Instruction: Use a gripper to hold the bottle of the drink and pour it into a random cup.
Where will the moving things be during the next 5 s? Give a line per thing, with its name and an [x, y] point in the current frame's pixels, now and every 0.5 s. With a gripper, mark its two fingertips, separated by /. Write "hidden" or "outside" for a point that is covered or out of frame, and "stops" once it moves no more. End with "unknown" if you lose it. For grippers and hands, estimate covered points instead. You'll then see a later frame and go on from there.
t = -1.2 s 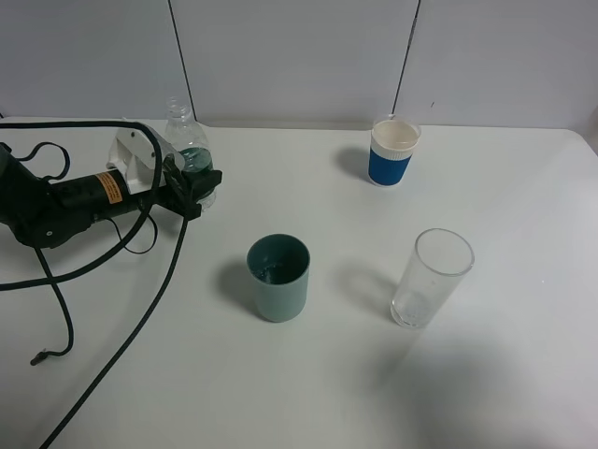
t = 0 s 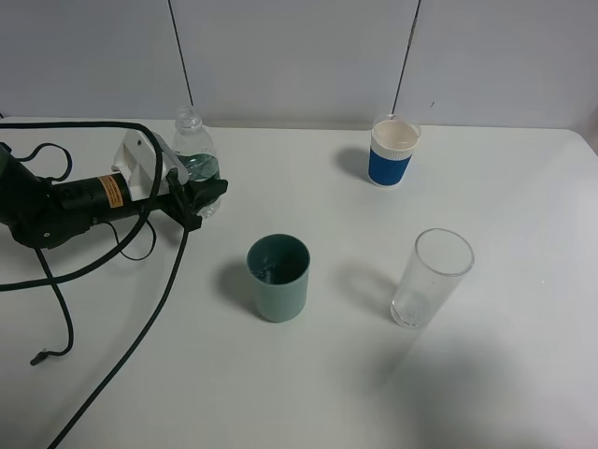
gripper: [227, 185]/[214, 165] [231, 189]/[212, 161] [230, 191]/[205, 158] [208, 194]/[179, 161] [176, 197]/[141, 167] [121, 171]/[79, 145] [71, 146]/[26, 124] outside outside outside outside

